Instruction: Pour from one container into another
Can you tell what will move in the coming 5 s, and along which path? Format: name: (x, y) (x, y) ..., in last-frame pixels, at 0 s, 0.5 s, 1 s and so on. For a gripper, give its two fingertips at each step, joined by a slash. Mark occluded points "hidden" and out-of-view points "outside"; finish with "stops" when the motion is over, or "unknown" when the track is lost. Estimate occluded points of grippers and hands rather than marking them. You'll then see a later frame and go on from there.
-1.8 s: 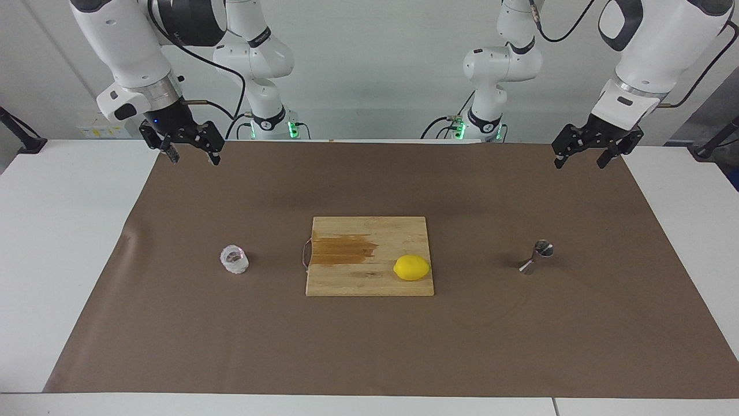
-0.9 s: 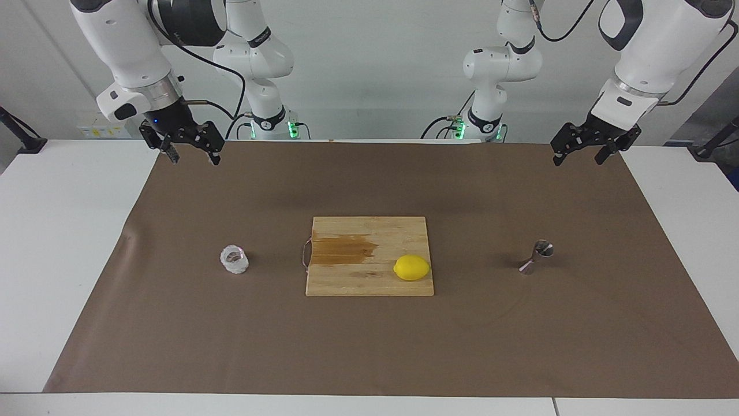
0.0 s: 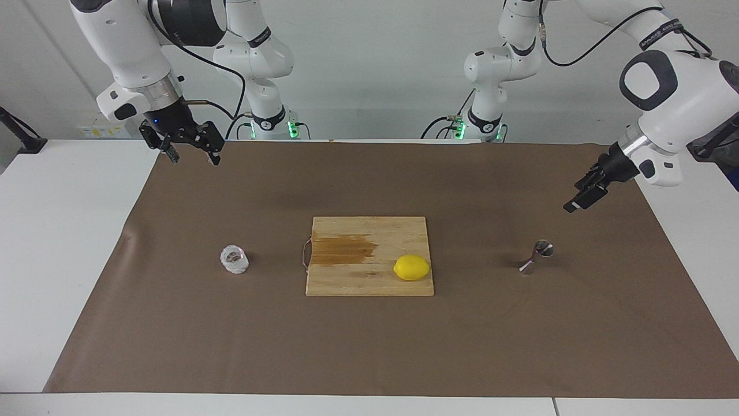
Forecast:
robot's left gripper: (569, 211)/(578, 190) (578, 233)/(565, 208) (573, 249)/(556, 223) (567, 256)/(550, 230) (565, 256)/(548, 230) (565, 254)/(548, 227) (557, 253)/(542, 226) (555, 259)/(537, 232) (553, 260)/(535, 233) stops

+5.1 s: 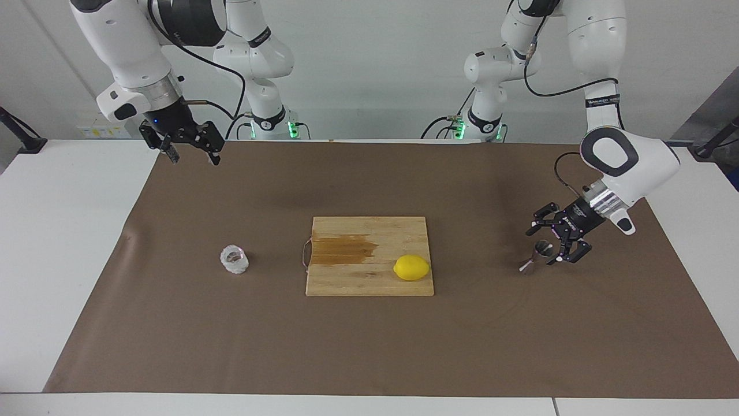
metal jigger: (537, 257) (537, 257) (536, 257) (536, 255) (538, 250) (536, 246) (514, 235) (465, 228) (418, 224) (378, 222) (363, 228)
robot's left gripper: (549, 263)/(530, 236) (549, 263)/(530, 237) (548, 263)/(530, 238) (540, 259)/(530, 246) (534, 256)/(531, 251) (532, 256)/(528, 251) (508, 244)/(505, 239) (455, 231)/(452, 226) (394, 233)/(390, 228) (373, 233)/(369, 228) (355, 244)/(351, 240)

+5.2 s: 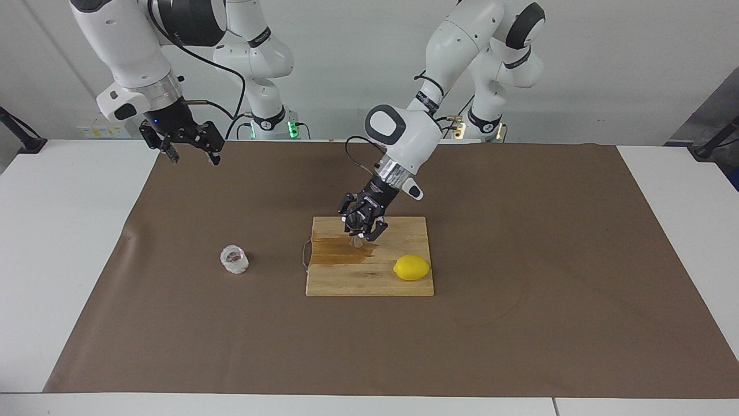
metal jigger: (357, 230) (347, 234) (343, 238) stops
robot's left gripper: (349, 241)/(345, 237) (339, 243)/(335, 239) (342, 246)/(333, 237) (343, 247)/(332, 236) (349, 248)/(330, 230) (349, 247)/(326, 226) (371, 239)/(342, 217) (413, 265)/(387, 235) (452, 257)/(442, 226) (482, 255)/(481, 228) (518, 245)/(530, 222)
robot's right gripper: (178, 160)/(216, 162) (178, 160)/(216, 162) (178, 160)/(216, 162) (178, 160)/(216, 162) (178, 160)/(216, 162) (178, 160)/(216, 162) (178, 160)/(216, 162) (176, 156)/(214, 156) (147, 167)/(186, 149) (139, 209)/(166, 184) (184, 247)/(197, 220)

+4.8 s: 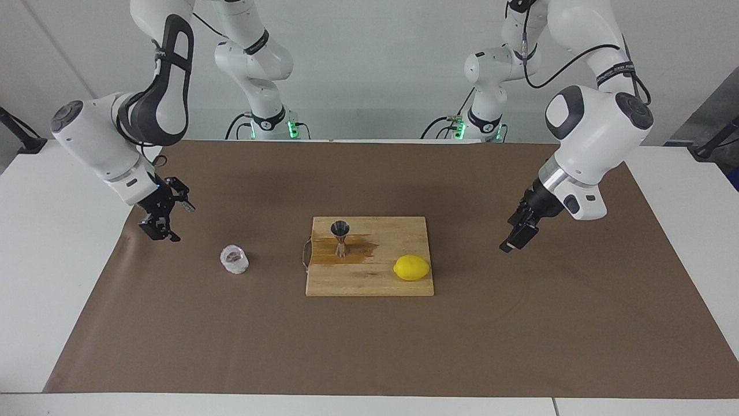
small clear glass cup: (234, 259) (234, 259) (234, 259) (235, 259) (236, 260) (236, 260) (247, 253) (290, 233) (310, 227) (321, 224) (320, 224)
robot's left gripper: (505, 250)/(511, 225) (552, 229)/(576, 214) (573, 183)/(609, 178) (574, 166)/(612, 162) (573, 166)/(611, 162) (572, 166)/(610, 162) (571, 166)/(609, 163) (569, 166)/(606, 163) (569, 162)/(607, 160) (571, 155)/(608, 152) (571, 154)/(609, 152)
robot's right gripper: (176, 238)/(190, 210) (203, 259)/(216, 231) (221, 269)/(236, 241) (231, 279)/(246, 251) (233, 279)/(247, 252) (236, 274)/(244, 259) (249, 268)/(257, 253) (288, 250)/(294, 234) (309, 243)/(311, 228) (318, 240)/(319, 225) (317, 241)/(316, 226)

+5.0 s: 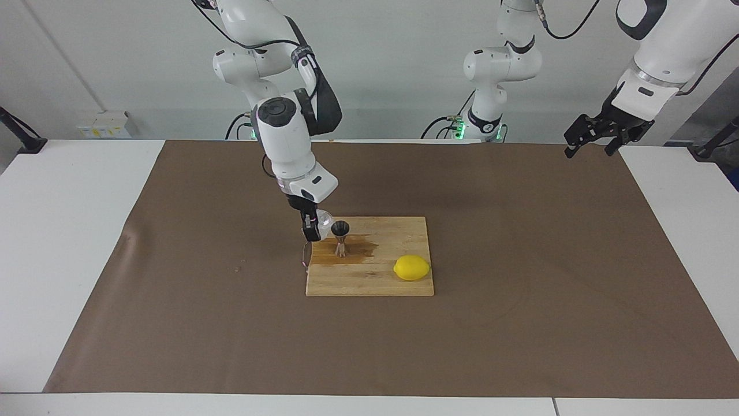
small clear glass cup: (320, 224) (321, 225) (323, 227) (320, 228) (321, 229) (322, 229) (322, 229) (322, 229) (322, 229) (319, 229) (301, 231)
robot's right gripper: (317, 241)/(316, 226) (320, 241)/(318, 227) (322, 242)/(319, 229) (320, 243)/(316, 230) (318, 243)/(313, 231) (321, 242)/(316, 230) (321, 242)/(315, 230) (321, 242)/(315, 230) (321, 243)/(316, 231) (318, 244)/(315, 231) (300, 247)/(301, 233)

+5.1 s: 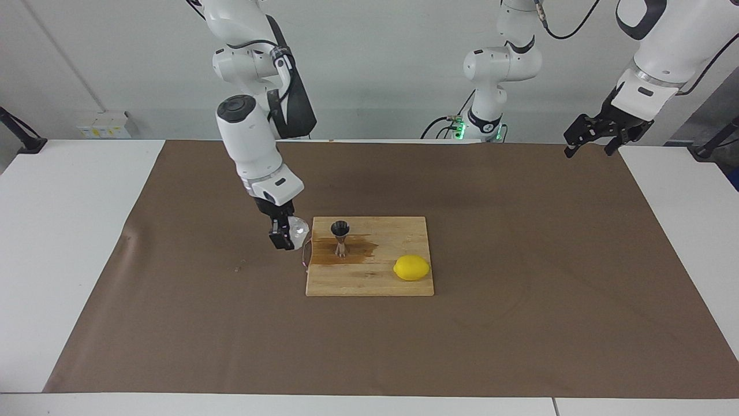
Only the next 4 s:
small clear glass cup: (296, 232) (256, 236) (243, 242) (245, 253) stops
robot's right gripper: (290, 249)/(292, 235) (254, 251)/(259, 235) (244, 256)/(250, 241) (247, 267)/(252, 253) (242, 270)/(253, 244) (244, 250)/(261, 222) (236, 237)/(262, 216) (216, 211)/(249, 203) (177, 163)/(216, 161)

